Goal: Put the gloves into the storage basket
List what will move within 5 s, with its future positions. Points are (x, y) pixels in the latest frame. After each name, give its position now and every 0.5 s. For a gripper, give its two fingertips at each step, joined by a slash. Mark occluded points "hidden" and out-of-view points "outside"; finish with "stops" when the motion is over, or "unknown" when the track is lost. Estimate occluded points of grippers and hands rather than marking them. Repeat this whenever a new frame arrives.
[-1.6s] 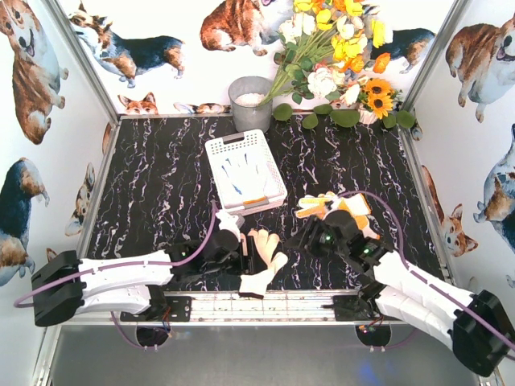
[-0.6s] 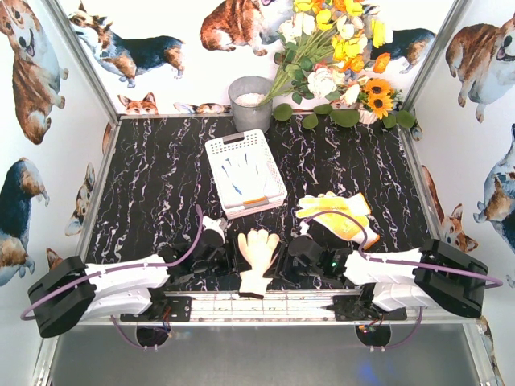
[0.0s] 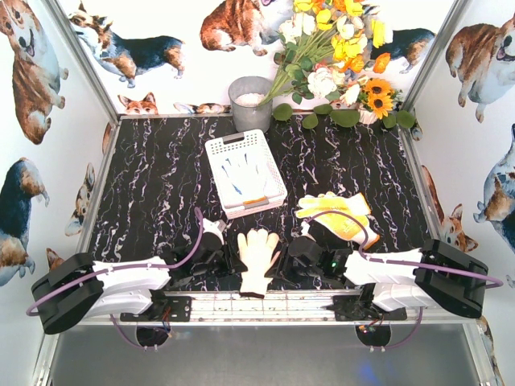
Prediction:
cream work gloves with red cuffs: (257, 261) (258, 259) (260, 256) (264, 256) (266, 257) (266, 255) stops
robot's left gripper: (245, 269)/(247, 269) (246, 269)/(246, 269) (247, 265)/(247, 265) (244, 268)/(255, 264) (251, 267)/(259, 264) (246, 259)/(262, 264) (248, 259)/(266, 280) (257, 267)/(272, 294) (260, 265)/(273, 292) (267, 277)/(268, 278) (269, 279)/(269, 279)
robot's right gripper: (266, 274)/(272, 277) (267, 274)/(267, 274) (273, 265)/(273, 265) (279, 266)/(280, 266) (279, 266)/(279, 266) (277, 263)/(277, 263) (281, 265)/(281, 265) (279, 264)/(279, 264) (277, 263)/(277, 263) (276, 262)/(276, 263) (270, 259)/(278, 271)

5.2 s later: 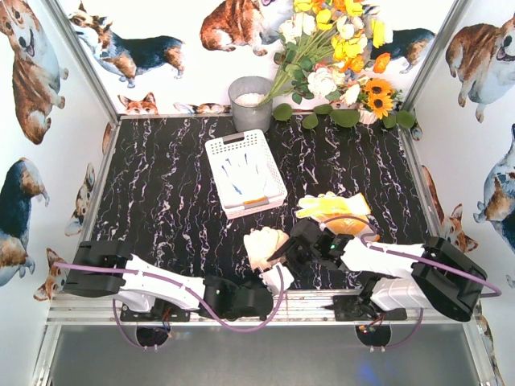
cream work gloves with red cuffs: (266, 252) (265, 255) (264, 256) (263, 256) (260, 257) (258, 258) (259, 258) (263, 257) (266, 235) (278, 223) (294, 214)
robot's left gripper: (270, 279)/(270, 279) (275, 281)/(275, 281) (262, 257)/(275, 266) (237, 255)/(254, 254) (232, 246)/(241, 243) (240, 245)/(243, 244) (242, 244)/(242, 244) (243, 237)/(243, 237) (247, 214)/(247, 214) (246, 189)/(246, 189) (272, 186)/(272, 186)
robot's right gripper: (269, 260)/(278, 272) (266, 257)/(273, 267) (269, 265)/(270, 266) (266, 262)/(266, 263) (264, 264)/(265, 265) (261, 265)/(262, 266) (262, 265)/(263, 266) (268, 261)/(268, 261) (270, 242)/(271, 243) (272, 219)/(273, 219) (297, 216)/(298, 216)

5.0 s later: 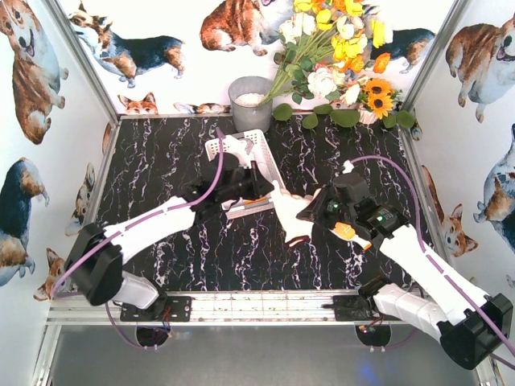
cream work gloves with red cuffs: (295, 213) (294, 218) (290, 227) (291, 234) (310, 232) (315, 230) (305, 241) (291, 249) (287, 248) stops
robot's left gripper: (273, 186)/(273, 186) (276, 190)/(276, 190) (269, 201)/(269, 201) (263, 212)/(265, 212) (243, 209)/(259, 207) (234, 219)/(250, 216) (219, 224)/(236, 220) (196, 231)/(214, 224) (200, 234)/(218, 228) (249, 241)/(263, 239) (266, 237)/(277, 234)
robot's right gripper: (298, 216)/(299, 216) (298, 222)/(299, 223) (296, 227)/(297, 227) (295, 235)/(296, 235) (307, 228)/(308, 229) (316, 226)/(317, 226) (306, 237)/(307, 237) (284, 254)/(288, 251) (264, 255)/(281, 248) (297, 248)/(313, 249) (301, 243)/(313, 249)

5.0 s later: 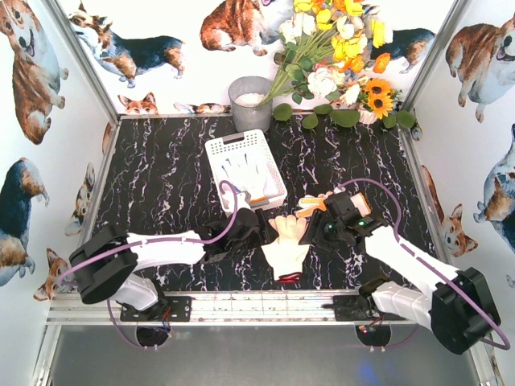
robot's left gripper: (266, 236)/(277, 233) (265, 233)/(272, 230) (269, 233)/(274, 232) (270, 234)/(272, 234) (270, 231)/(270, 231) (267, 227)/(267, 227) (261, 233)/(261, 233) (257, 238)/(257, 238) (253, 240)/(262, 237) (263, 230)/(276, 227) (267, 236)/(280, 233)
robot's right gripper: (300, 243)/(312, 248) (299, 247)/(306, 250) (301, 249)/(306, 251) (302, 249)/(305, 250) (304, 248)/(305, 248) (304, 248)/(304, 248) (302, 250)/(302, 250) (301, 250)/(302, 251) (299, 247)/(310, 251) (293, 263)/(307, 267) (291, 267)/(301, 271)

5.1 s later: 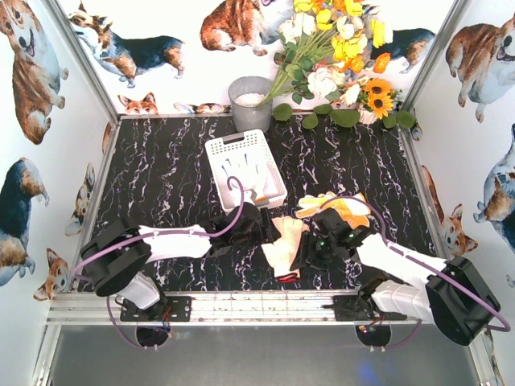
cream work gloves with red cuffs: (286, 247) (287, 247) (287, 247) (288, 247) (289, 247) (289, 247) (289, 247) (287, 247) (287, 247) (283, 248) (271, 250)
robot's left gripper: (266, 237)/(280, 234) (271, 232)/(284, 228) (275, 220)/(285, 217) (277, 222)/(284, 221) (277, 211)/(291, 209) (248, 207)/(264, 204) (251, 237)/(263, 233) (261, 240)/(269, 238) (266, 240)/(271, 238) (271, 241)/(271, 241) (257, 240)/(257, 240)
robot's right gripper: (291, 268)/(300, 272) (295, 272)/(300, 274) (295, 272)/(300, 274) (297, 263)/(306, 266) (302, 254)/(312, 259) (303, 252)/(313, 258) (300, 259)/(307, 262) (298, 259)/(301, 262) (297, 259)/(300, 261) (293, 260)/(297, 262) (281, 260)/(285, 262)

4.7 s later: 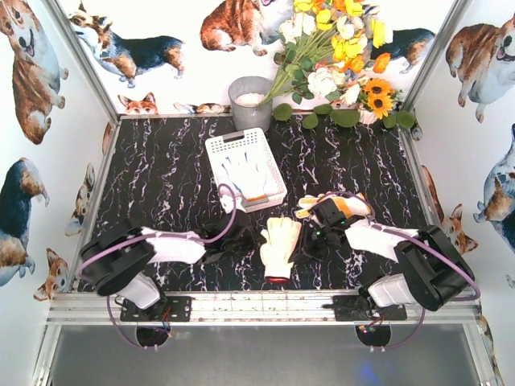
cream work gloves with red cuffs: (279, 249) (263, 252) (256, 253) (255, 253) (255, 252) (255, 251) (255, 249) (255, 247) (255, 245) (259, 243) (267, 240)
robot's left gripper: (266, 240)/(266, 240) (247, 246)/(247, 246) (247, 243)/(247, 243) (251, 238)/(251, 238) (255, 235)/(255, 235) (254, 233)/(254, 233) (251, 232)/(251, 232) (252, 229)/(252, 229) (252, 228)/(252, 228) (251, 226)/(252, 226) (246, 216)/(262, 214)
robot's right gripper: (289, 261)/(292, 262) (274, 257)/(282, 261) (275, 254)/(289, 254) (251, 265)/(270, 260) (244, 260)/(267, 256) (248, 254)/(270, 251) (248, 255)/(268, 252) (250, 255)/(270, 252) (254, 253)/(265, 250) (268, 251)/(269, 250) (272, 254)/(273, 254)

